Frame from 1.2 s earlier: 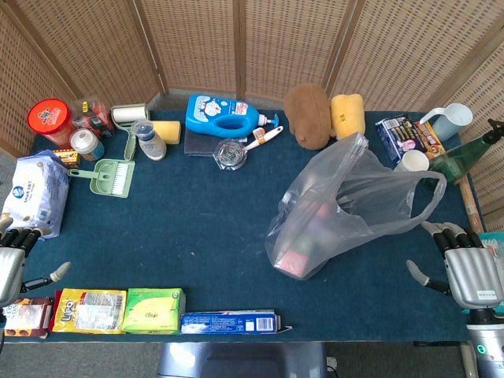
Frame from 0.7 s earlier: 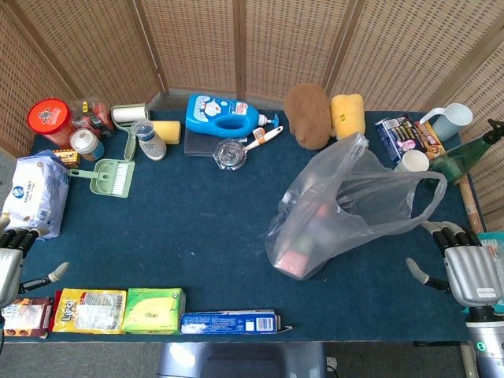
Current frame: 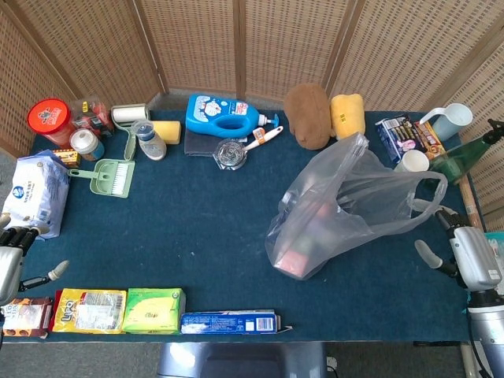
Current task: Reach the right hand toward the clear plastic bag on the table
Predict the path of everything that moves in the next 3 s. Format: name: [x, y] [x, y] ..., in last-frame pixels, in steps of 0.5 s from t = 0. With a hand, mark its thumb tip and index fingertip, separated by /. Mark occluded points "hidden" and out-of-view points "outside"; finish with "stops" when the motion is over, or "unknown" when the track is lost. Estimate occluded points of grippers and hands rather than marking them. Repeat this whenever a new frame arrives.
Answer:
clear plastic bag with items: [337, 206] [333, 204] [327, 204] [322, 203] [314, 208] [308, 207] [297, 174]
left robot hand: [68, 262]/[47, 230] [67, 261]/[47, 229] [63, 260]/[45, 229] [62, 260]/[43, 230] [60, 260]/[41, 230] stops
right robot hand: [417, 243]/[410, 202] [409, 218]/[383, 186] [389, 196]/[357, 175] [377, 170]/[340, 157] [355, 145]/[315, 146] [349, 114]/[295, 125] [364, 73]/[313, 83]

